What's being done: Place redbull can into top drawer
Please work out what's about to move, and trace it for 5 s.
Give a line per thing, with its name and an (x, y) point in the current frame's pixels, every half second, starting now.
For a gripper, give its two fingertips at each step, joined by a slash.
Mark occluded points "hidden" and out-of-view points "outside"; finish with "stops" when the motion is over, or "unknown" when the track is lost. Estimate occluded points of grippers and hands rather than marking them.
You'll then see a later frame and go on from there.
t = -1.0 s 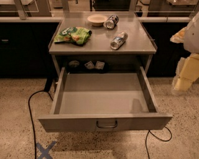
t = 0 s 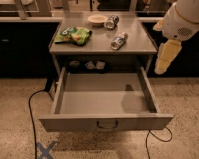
robot gripper with yellow fingers: (159, 72)/(154, 28) (147, 54)/(142, 17) (142, 46)/(137, 12) (139, 44)/(133, 10) (128, 44)/(121, 11) (119, 48)/(110, 17) (120, 51)/(111, 22) (122, 50)/(115, 20) (122, 51)/(115, 22) (119, 54)/(112, 27) (118, 57)/(112, 30)

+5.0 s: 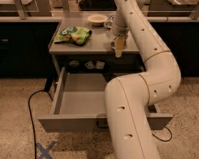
silver and blue Red Bull can: (119, 41) (120, 41) (120, 42) (120, 41) (120, 30) (120, 22) (118, 27) (116, 32) (113, 42) (111, 61) (106, 77)
robot gripper with yellow fingers: (118, 57)/(112, 30) (116, 54)/(112, 35) (115, 52)/(112, 39) (114, 49)/(110, 39) (111, 36)/(109, 27) (108, 24)/(107, 17) (104, 27)/(104, 20) (101, 29)/(100, 23) (98, 37)/(98, 31) (98, 55)/(97, 50) (99, 70)/(98, 65)

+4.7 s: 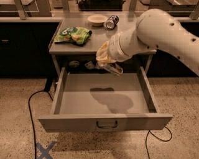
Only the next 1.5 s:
silver and blue Red Bull can: (111, 68) (103, 82) (96, 95) (90, 105)
robot gripper with yellow fingers: (98, 61)/(97, 56) (99, 74)/(98, 69) (101, 88)/(99, 83) (101, 97)/(100, 91)

